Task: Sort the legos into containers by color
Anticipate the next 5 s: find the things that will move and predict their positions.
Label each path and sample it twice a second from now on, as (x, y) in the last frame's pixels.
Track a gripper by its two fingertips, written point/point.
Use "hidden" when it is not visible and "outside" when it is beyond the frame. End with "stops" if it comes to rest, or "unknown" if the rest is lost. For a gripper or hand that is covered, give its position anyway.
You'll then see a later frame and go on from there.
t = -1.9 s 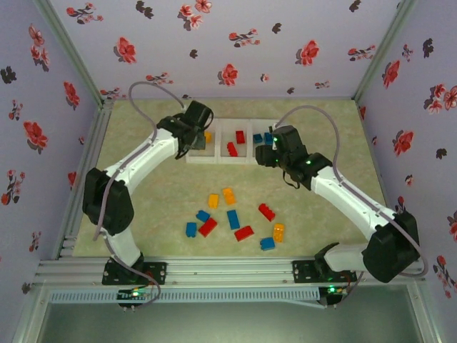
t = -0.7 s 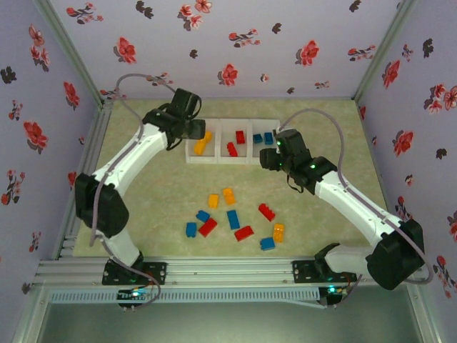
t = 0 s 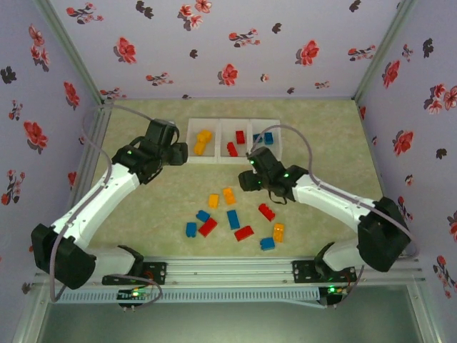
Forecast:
red lego brick: (266, 212) (266, 212) (266, 212) hidden hidden hidden hidden (224, 147) stops
robot's left gripper: (165, 150)/(182, 150) (164, 151)/(181, 151) (164, 151)/(181, 151) (164, 152)/(181, 152) (163, 156)/(180, 156) (161, 157)/(178, 157) (160, 159)/(178, 159) (161, 160)/(179, 161) (171, 176)/(188, 177) (185, 198)/(201, 201) (183, 225)/(199, 227)
robot's right gripper: (245, 179)/(259, 175) (247, 198)/(261, 193) (256, 211)/(271, 207) (262, 211)/(268, 210) (246, 174)/(251, 173) (237, 136)/(242, 135) (224, 129)/(237, 128) (229, 131)/(242, 130) (233, 142)/(247, 142) (234, 152)/(248, 151) (233, 154)/(248, 153)

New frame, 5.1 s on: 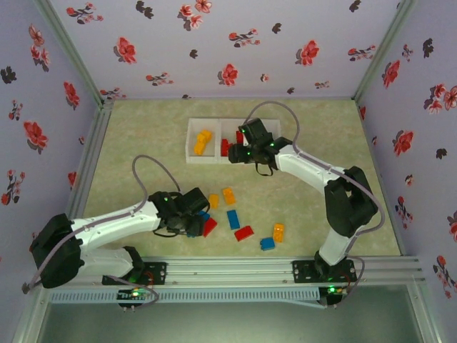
small blue lego brick: (191, 229) (191, 229) (191, 229) (190, 229) hidden hidden (263, 145) (261, 148) (260, 152) stops
robot's left gripper: (183, 226)/(198, 228) (183, 226)/(198, 227) (184, 225)/(197, 226) (187, 226)/(195, 226) (196, 187)/(204, 188) (232, 136)/(240, 137) (256, 127)/(267, 129) (246, 127)/(259, 130) (207, 143)/(222, 145) (174, 153)/(190, 154) (171, 155)/(187, 156)
robot's right gripper: (233, 155)/(247, 153) (233, 155)/(247, 153) (233, 155)/(248, 153) (234, 155)/(248, 154) (252, 148)/(267, 148) (273, 150)/(288, 152) (278, 151)/(293, 154) (277, 152)/(293, 154) (253, 170)/(268, 169) (228, 191)/(242, 187) (223, 196)/(236, 191)

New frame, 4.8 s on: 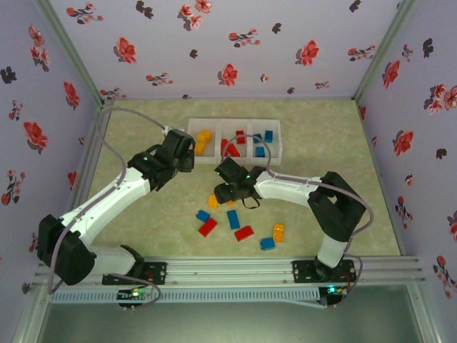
yellow lego brick: (228, 196) (228, 196) hidden hidden (209, 129) (208, 140) stops
robot's left gripper: (171, 154)/(187, 155) (170, 155)/(186, 155) (169, 156)/(185, 156) (165, 156)/(182, 156) (163, 158)/(179, 157) (161, 158)/(179, 158) (170, 167)/(187, 166) (197, 192)/(212, 193) (207, 198)/(220, 200) (210, 199)/(220, 201) (211, 194)/(218, 195)
robot's right gripper: (222, 195)/(236, 190) (226, 197)/(237, 193) (226, 191)/(233, 188) (214, 147)/(222, 145) (206, 121)/(214, 119) (203, 124)/(217, 121) (216, 127)/(231, 124) (241, 124)/(257, 123) (242, 127)/(258, 126) (242, 129)/(258, 127) (245, 134)/(261, 132)

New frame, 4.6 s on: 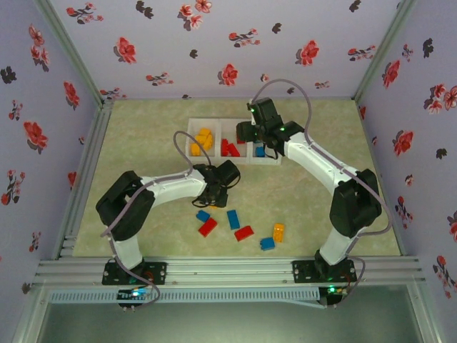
small yellow lego brick: (214, 201) hidden hidden hidden (202, 135) stops
robot's left gripper: (210, 200)/(219, 201) (211, 189)/(218, 190) (198, 145)/(206, 146) (192, 128)/(200, 128) (189, 122)/(204, 123) (181, 138)/(196, 139) (176, 168)/(191, 169) stops
robot's right gripper: (243, 130)/(258, 128) (246, 137)/(262, 135) (251, 147)/(267, 145) (253, 148)/(269, 147) (256, 154)/(272, 153) (247, 172)/(263, 169) (235, 201)/(250, 197) (227, 215)/(241, 211) (227, 220)/(240, 216) (230, 221)/(237, 218) (224, 182)/(231, 180)

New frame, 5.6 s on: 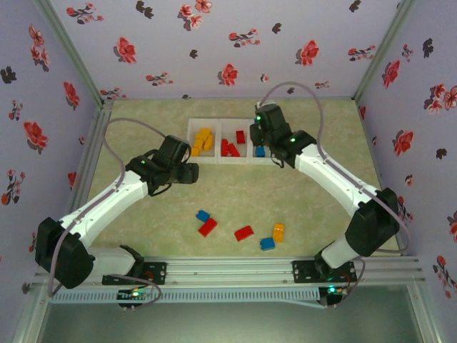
long blue lego brick: hidden (271, 119) (270, 146) (268, 151) (268, 151) (268, 151) (268, 151) (268, 151) hidden (268, 151) (268, 151)
red lego brick: (208, 227) (208, 227) (208, 227) (208, 227) (208, 227) (208, 227) (208, 227) (210, 226) (214, 211) (213, 173) (220, 146)
robot's left gripper: (178, 170)/(194, 171) (178, 171)/(194, 172) (177, 171)/(193, 172) (184, 175)/(201, 176) (196, 210)/(211, 215) (199, 218)/(214, 224) (202, 223)/(215, 229) (205, 225)/(212, 229) (213, 211)/(220, 215) (209, 170)/(216, 172) (217, 141)/(224, 142)
robot's right gripper: (256, 129)/(264, 128) (269, 120)/(277, 119) (268, 124)/(281, 124) (268, 124)/(283, 124) (268, 123)/(285, 123) (269, 123)/(286, 123) (269, 122)/(286, 122) (269, 124)/(287, 124) (267, 140)/(284, 139) (256, 166)/(272, 164) (256, 176)/(273, 172)

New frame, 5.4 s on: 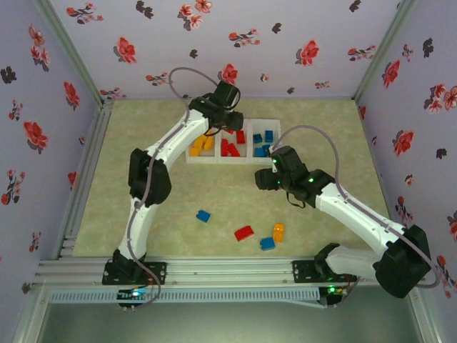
yellow lego brick: (278, 232) (278, 232) (278, 232) (278, 232) (278, 232) (278, 232) (270, 210) (256, 172) (233, 138) (217, 135) (206, 138)
robot's left gripper: (225, 122)/(237, 123) (219, 129)/(233, 130) (212, 141)/(225, 143) (204, 157)/(218, 161) (204, 159)/(218, 162) (204, 159)/(218, 163) (205, 159)/(219, 163) (200, 160)/(214, 163) (187, 160)/(202, 162) (177, 161)/(193, 163) (177, 162)/(193, 164)
robot's right gripper: (260, 176)/(277, 173) (262, 178)/(279, 175) (265, 181)/(283, 179) (271, 212)/(288, 213) (273, 224)/(289, 226) (274, 227)/(286, 228) (274, 225)/(282, 226) (267, 184)/(274, 184) (229, 129)/(235, 128) (208, 123)/(214, 123) (203, 124)/(216, 123)

